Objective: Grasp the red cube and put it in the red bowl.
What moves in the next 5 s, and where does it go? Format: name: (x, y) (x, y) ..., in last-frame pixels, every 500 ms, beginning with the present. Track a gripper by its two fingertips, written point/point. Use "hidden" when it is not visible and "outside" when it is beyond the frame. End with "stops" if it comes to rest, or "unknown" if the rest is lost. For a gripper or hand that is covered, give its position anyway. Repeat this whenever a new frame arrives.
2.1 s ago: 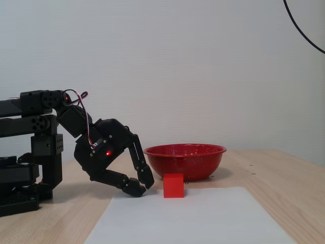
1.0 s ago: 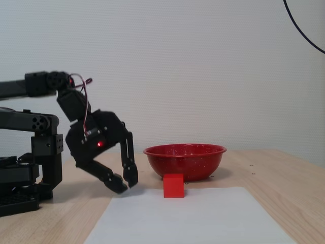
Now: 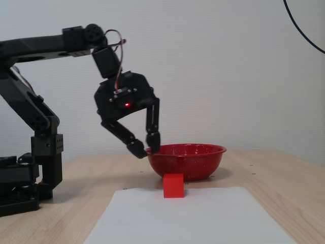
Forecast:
red cube: (174, 186) (174, 186) (174, 186) (174, 186) (174, 186) (174, 186) (174, 186) (175, 182) (179, 151) (184, 118) (181, 111)
black robot gripper: (144, 157)/(153, 153) (142, 166)/(170, 160) (139, 175)/(186, 167) (141, 182)/(199, 173) (149, 186)/(206, 176) (148, 194)/(205, 186) (158, 195)/(200, 188) (162, 190)/(193, 186) (167, 158)/(193, 154) (174, 127)/(197, 119) (172, 120)/(193, 111)

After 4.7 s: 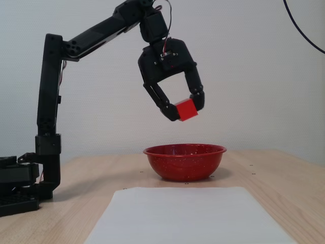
red cube: (186, 110) (178, 112) (179, 131) hidden hidden hidden hidden hidden hidden hidden hidden
black robot gripper: (176, 119)/(198, 109) (170, 120)/(189, 111) (170, 138)/(190, 132) (170, 140)/(195, 130) (177, 124)/(187, 120) (177, 126)/(184, 122) (173, 140)/(180, 134) (165, 164)/(172, 156) (158, 175)/(165, 168) (150, 187)/(157, 180) (141, 194)/(148, 188)

